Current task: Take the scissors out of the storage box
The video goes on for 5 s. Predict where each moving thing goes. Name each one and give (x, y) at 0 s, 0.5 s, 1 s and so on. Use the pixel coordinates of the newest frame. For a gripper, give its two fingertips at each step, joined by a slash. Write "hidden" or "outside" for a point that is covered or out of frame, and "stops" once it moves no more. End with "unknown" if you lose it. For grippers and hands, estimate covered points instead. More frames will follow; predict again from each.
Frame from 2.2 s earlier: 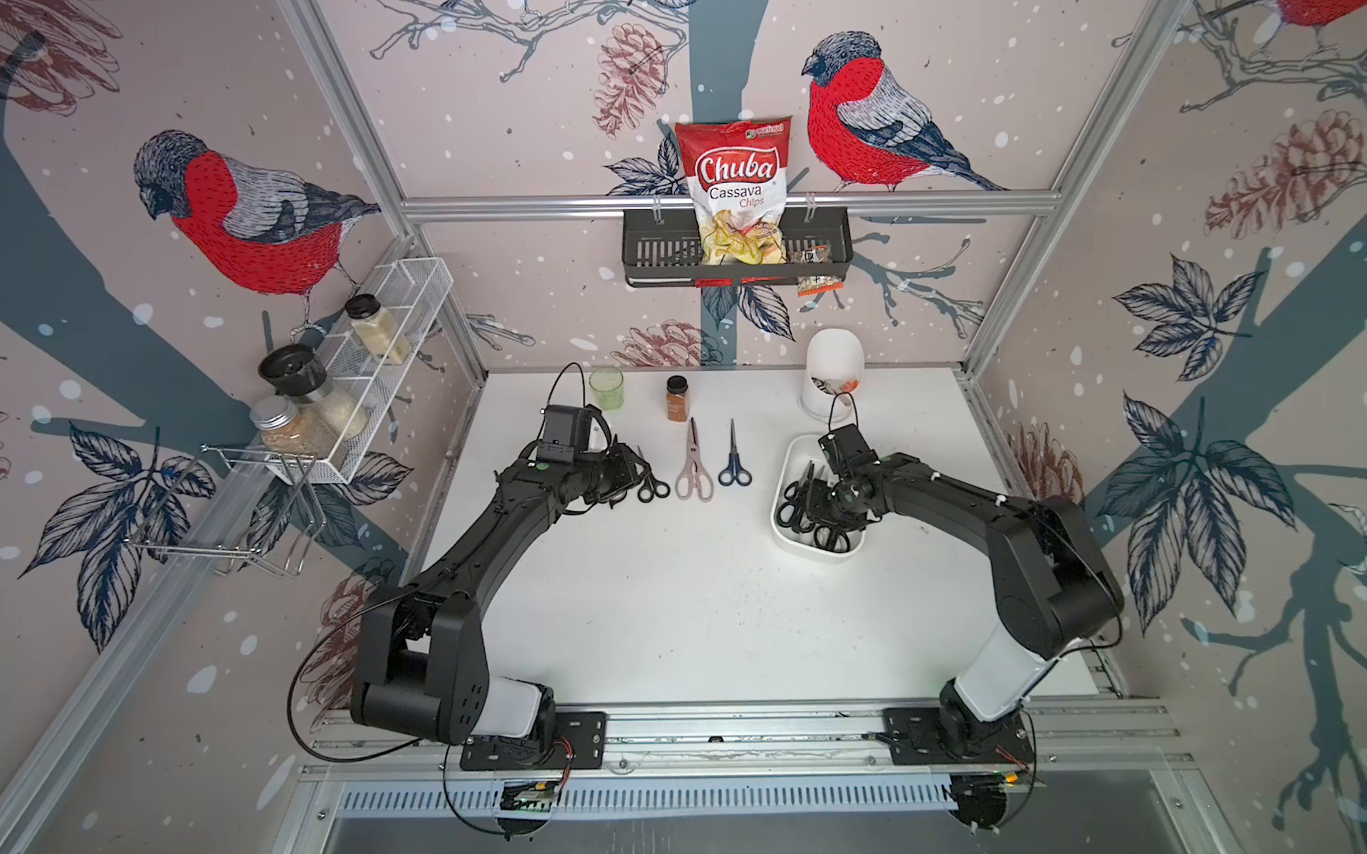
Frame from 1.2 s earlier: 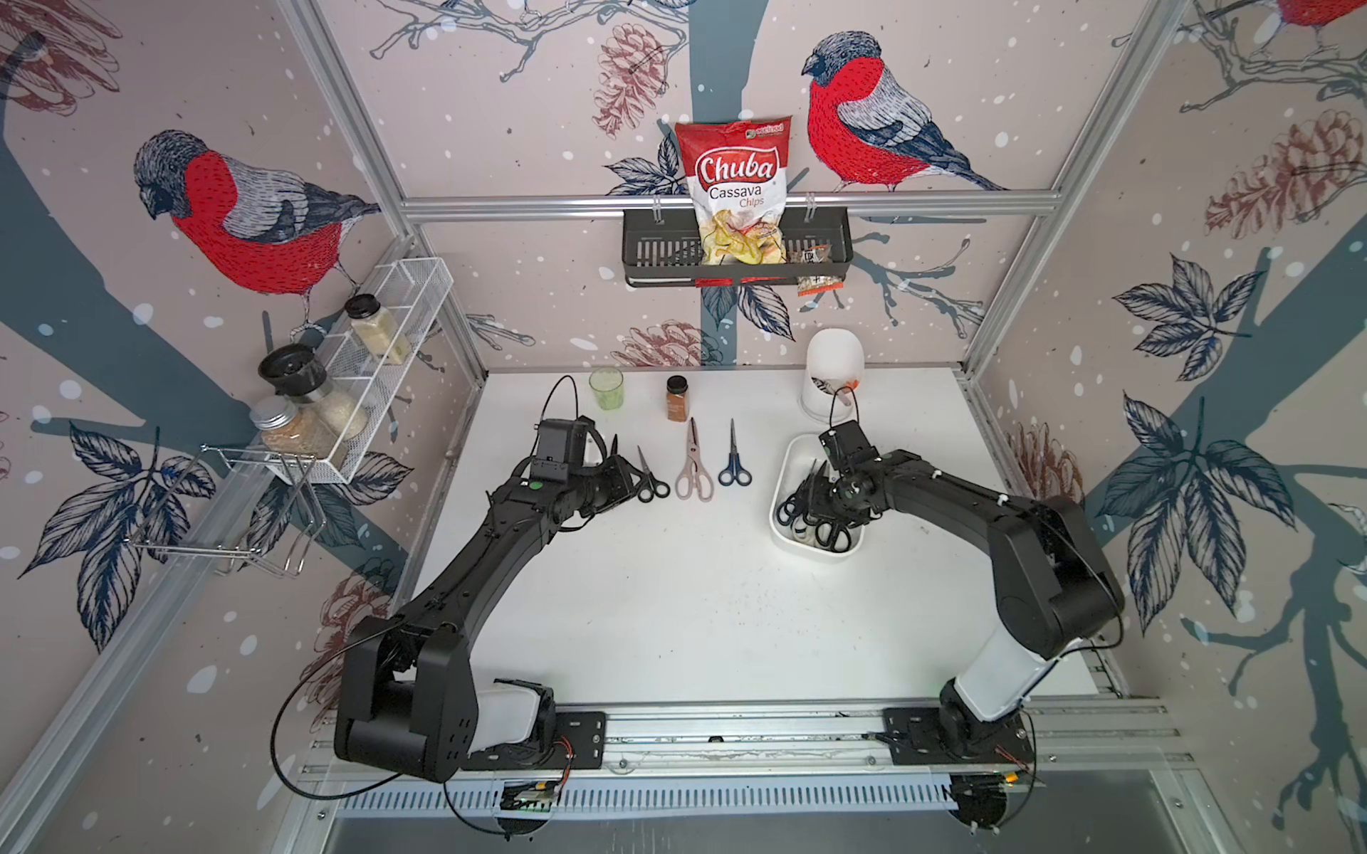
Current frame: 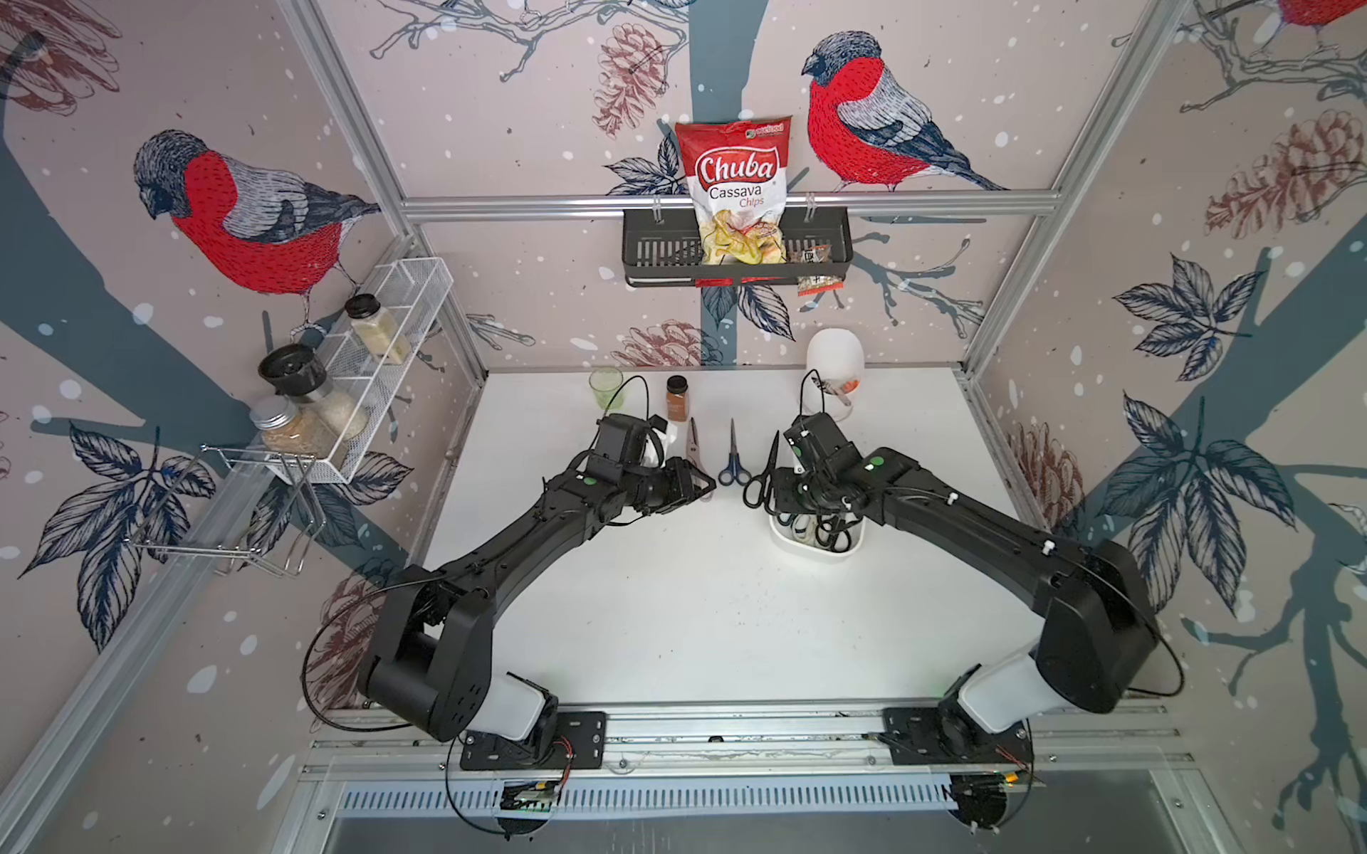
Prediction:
large black scissors: (763, 476) (731, 478) (729, 477) (727, 476) (678, 475) (597, 472) (573, 476) (566, 476) (561, 474) (560, 474) hidden
robot's left gripper: (701, 491)/(714, 484) (709, 488)/(719, 483) (711, 492)/(716, 490) (712, 491)/(715, 489) (662, 477)/(665, 475) (577, 489)/(580, 486) (557, 488)/(560, 487) (553, 489)/(557, 487) (541, 488)/(547, 486) (537, 490)/(548, 485) (591, 479)/(602, 476)
robot's right gripper: (778, 494)/(783, 494) (743, 495)/(747, 496) (738, 493)/(742, 493) (731, 491)/(751, 492) (747, 482)/(774, 486) (754, 483)/(781, 486) (759, 486)/(785, 487) (760, 489)/(786, 490) (761, 491)/(787, 493) (765, 489)/(792, 490) (823, 494)/(845, 501)

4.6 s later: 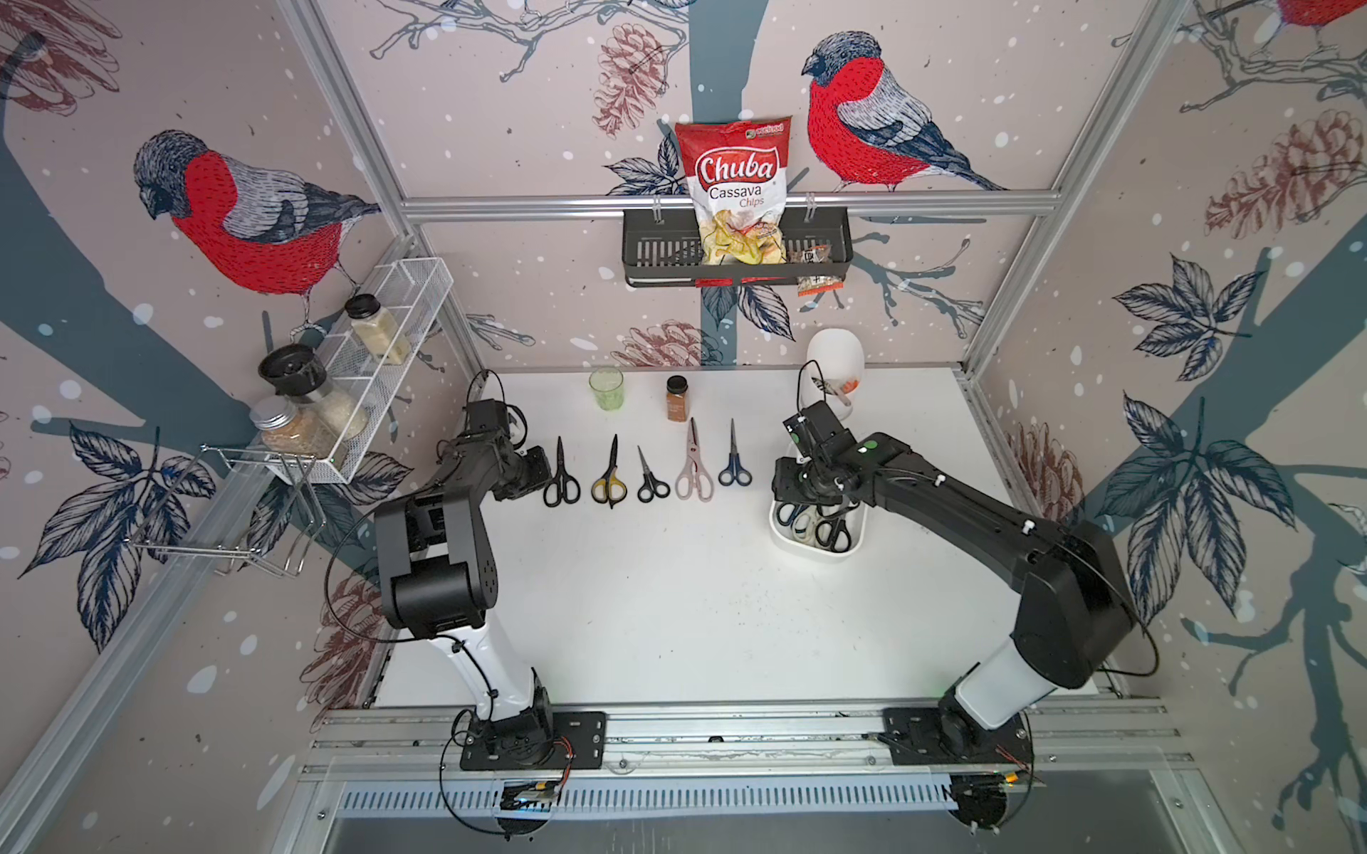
large black scissors: (829, 517) (829, 517) (829, 517) (827, 512) (827, 509) (827, 510) (827, 510) (827, 509) (822, 493) (792, 495) (748, 524)
robot's left gripper: (538, 483)/(549, 478) (603, 480)/(614, 478) (633, 486)/(644, 482) (633, 488)/(644, 484) (639, 485)/(650, 481) (644, 483)/(655, 479) (642, 481)/(653, 477) (639, 480)/(650, 476) (636, 492)/(647, 488) (627, 498)/(638, 494) (606, 507)/(617, 502)
robot's right gripper: (774, 486)/(800, 489) (825, 501)/(847, 508) (814, 528)/(833, 535) (800, 506)/(819, 513) (797, 495)/(816, 500) (818, 518)/(837, 525) (817, 526)/(833, 532) (820, 528)/(824, 530) (820, 506)/(828, 510) (763, 503)/(772, 504) (727, 549)/(736, 549)

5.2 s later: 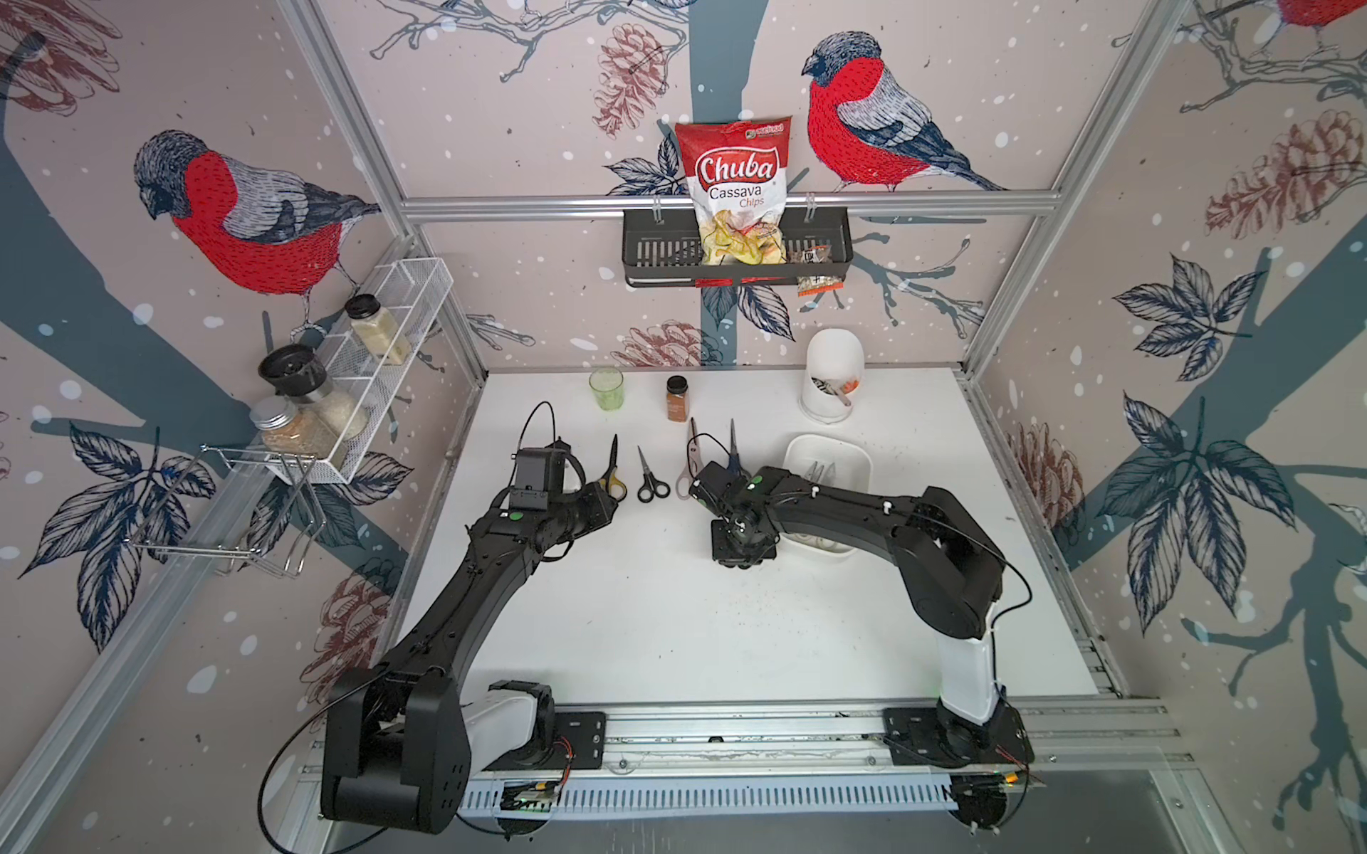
robot's left gripper: (605, 507)/(615, 502) (604, 509)/(614, 504) (603, 508)/(613, 504) (618, 502)/(629, 496) (641, 499)/(652, 494) (644, 488)/(655, 483) stops
robot's right gripper: (729, 558)/(738, 558) (733, 571)/(742, 570) (726, 563)/(747, 561) (762, 510)/(782, 514) (830, 511)/(850, 516) (832, 513)/(846, 514) (833, 524)/(846, 523) (829, 532)/(843, 531) (832, 532)/(832, 532) (832, 527)/(834, 527) (836, 503)/(839, 503)

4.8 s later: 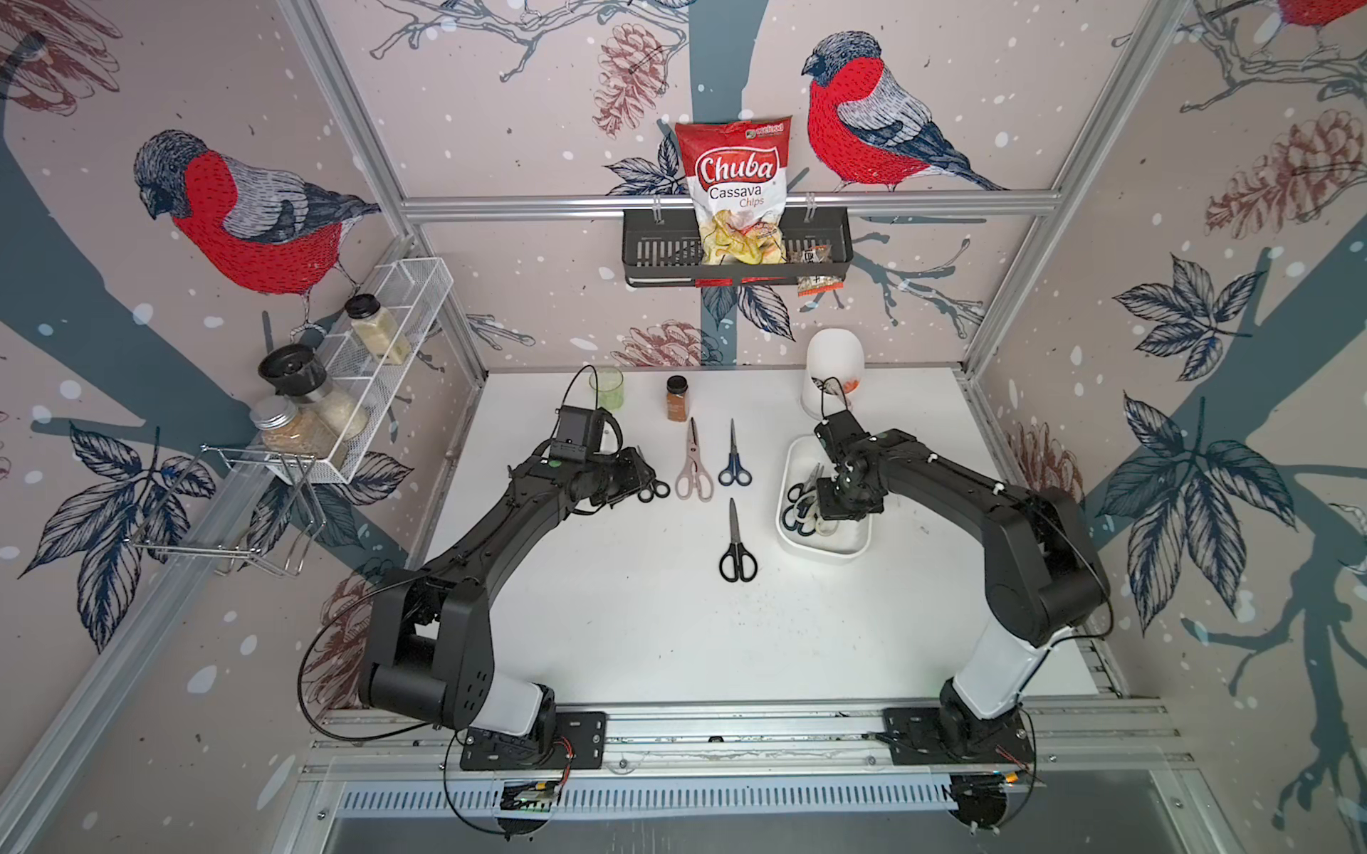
cream kitchen scissors: (824, 500) (807, 476) (726, 495) (694, 503) (686, 500) (686, 500) (690, 506) (685, 546) (686, 561) stops
robot's left gripper: (641, 479)/(654, 474) (655, 493)/(669, 487) (670, 492)/(684, 487) (667, 494)/(680, 490) (671, 496)/(679, 493) (673, 496)/(677, 495) (672, 505)/(676, 504) (666, 549)/(670, 547) (668, 566)/(672, 564) (663, 576)/(670, 571) (664, 555)/(674, 551)
robot's right gripper: (835, 514)/(838, 513) (816, 489)/(819, 488) (726, 511)/(729, 511) (705, 519)/(708, 519) (699, 514)/(701, 514) (697, 514)/(700, 513) (705, 506)/(728, 503) (760, 489)/(783, 492) (760, 488)/(782, 490) (764, 489)/(786, 491) (787, 492)/(810, 495)

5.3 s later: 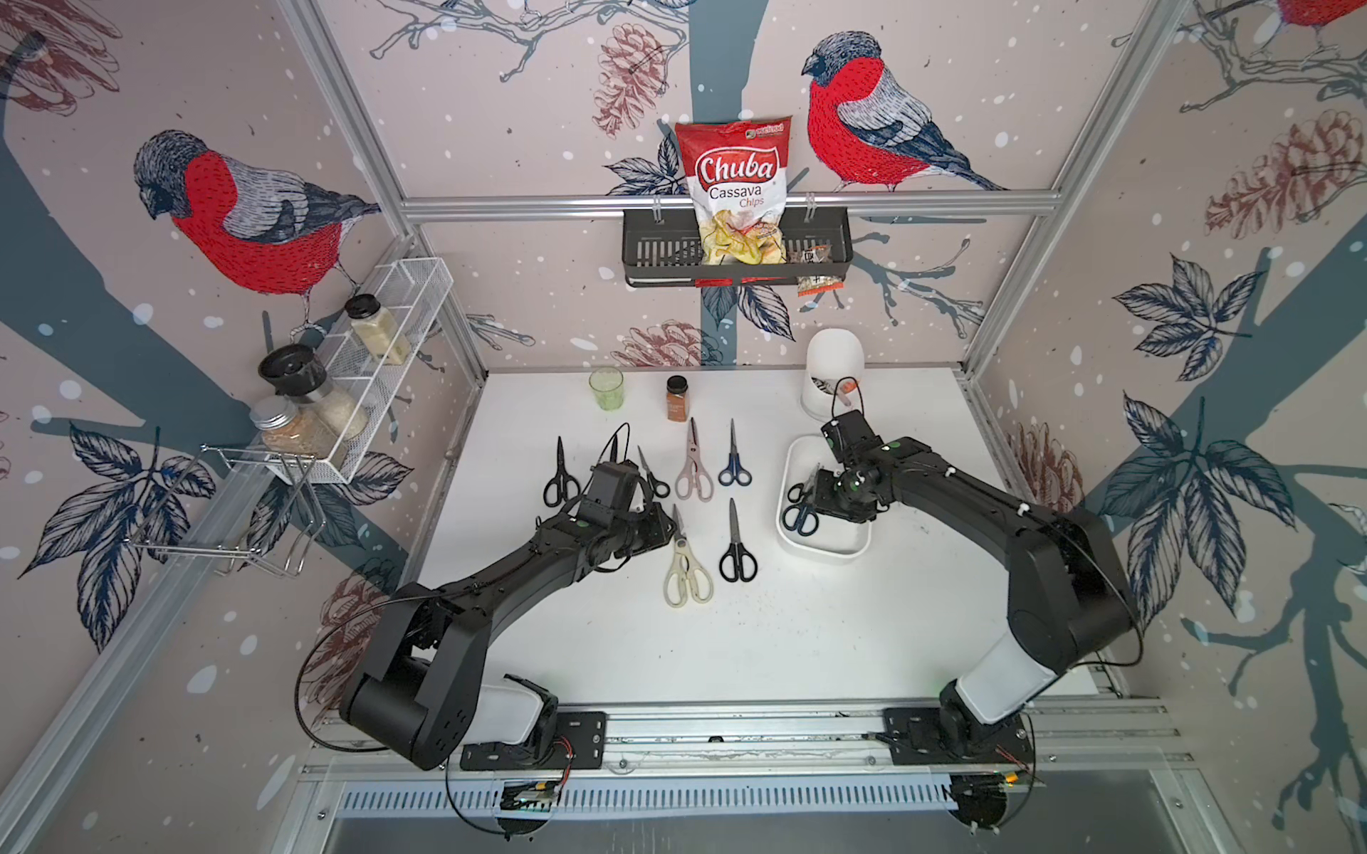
small black scissors: (805, 487) (805, 487) (805, 487) (805, 487) (805, 487) (805, 487) (807, 484) (809, 485) (774, 488) (722, 495) (690, 504)
robot's left gripper: (665, 530)/(676, 526) (655, 509)/(665, 504) (629, 517)/(640, 511) (627, 524)/(638, 518) (629, 526)/(639, 521) (628, 524)/(639, 519) (626, 524)/(637, 518) (628, 529)/(640, 523) (649, 531)/(663, 525) (670, 512)/(684, 507) (678, 513)/(688, 510)
robot's right gripper: (814, 506)/(834, 511) (817, 495)/(832, 502) (813, 498)/(822, 502) (818, 500)/(819, 500) (816, 501)/(825, 505) (813, 500)/(821, 504) (813, 499)/(816, 501) (819, 499)/(822, 500) (790, 506)/(792, 507) (731, 512)/(734, 512) (707, 520)/(710, 520)

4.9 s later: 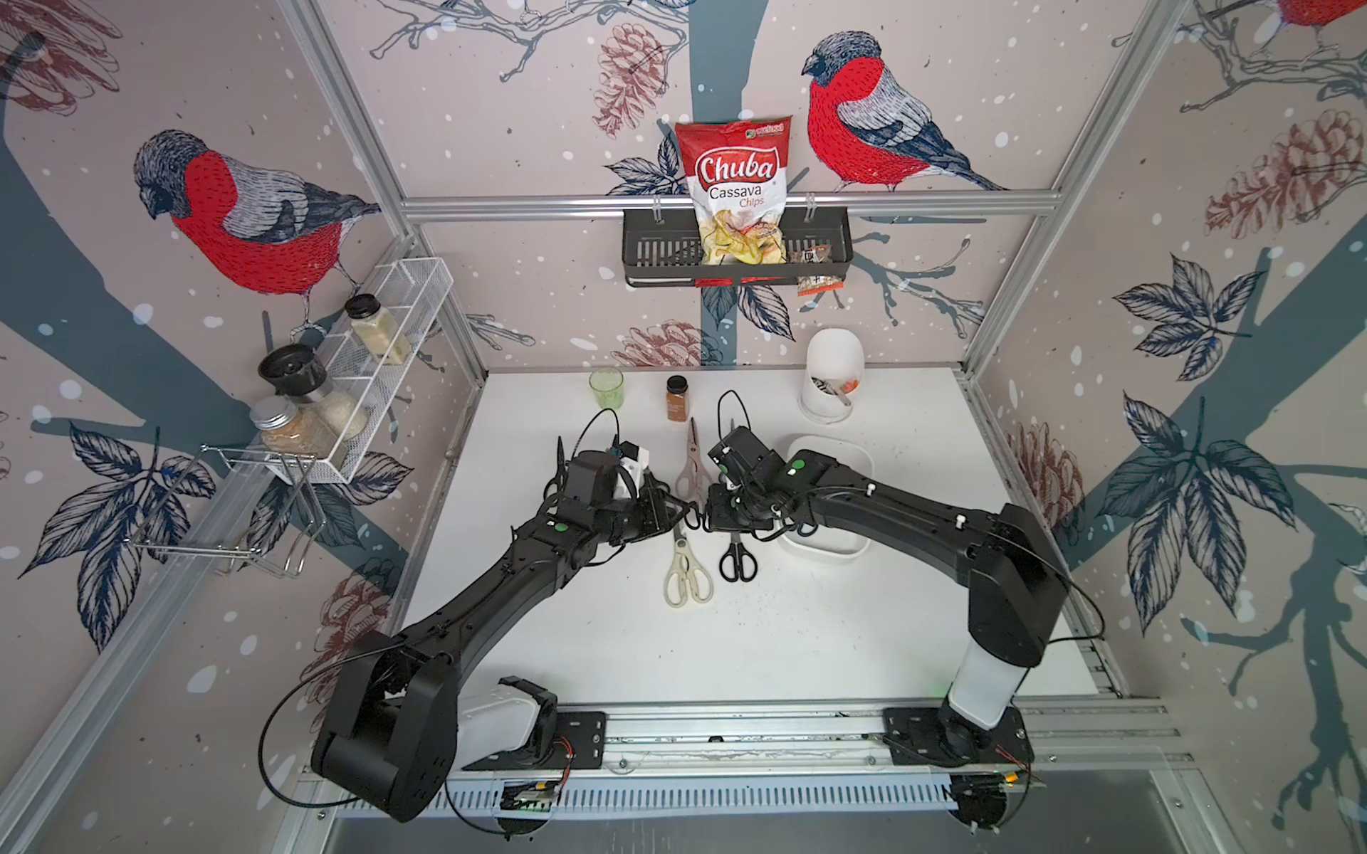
small black scissors: (692, 504) (686, 504) (683, 517) (652, 544) (644, 550) stops
robot's left gripper: (675, 512)/(688, 508) (681, 514)/(684, 513) (673, 521)/(675, 520) (640, 559)/(643, 558) (635, 561)/(639, 560) (630, 564)/(634, 562) (626, 575)/(633, 572) (620, 560)/(637, 554) (623, 516)/(638, 508) stops
robot's right gripper: (713, 519)/(715, 519) (702, 519)/(704, 519) (705, 506)/(727, 507) (743, 499)/(765, 503) (745, 497)/(766, 501) (752, 495)/(773, 499) (754, 490)/(775, 495) (801, 488)/(823, 495) (821, 521)/(838, 526) (812, 524)/(828, 526) (818, 517)/(822, 517)

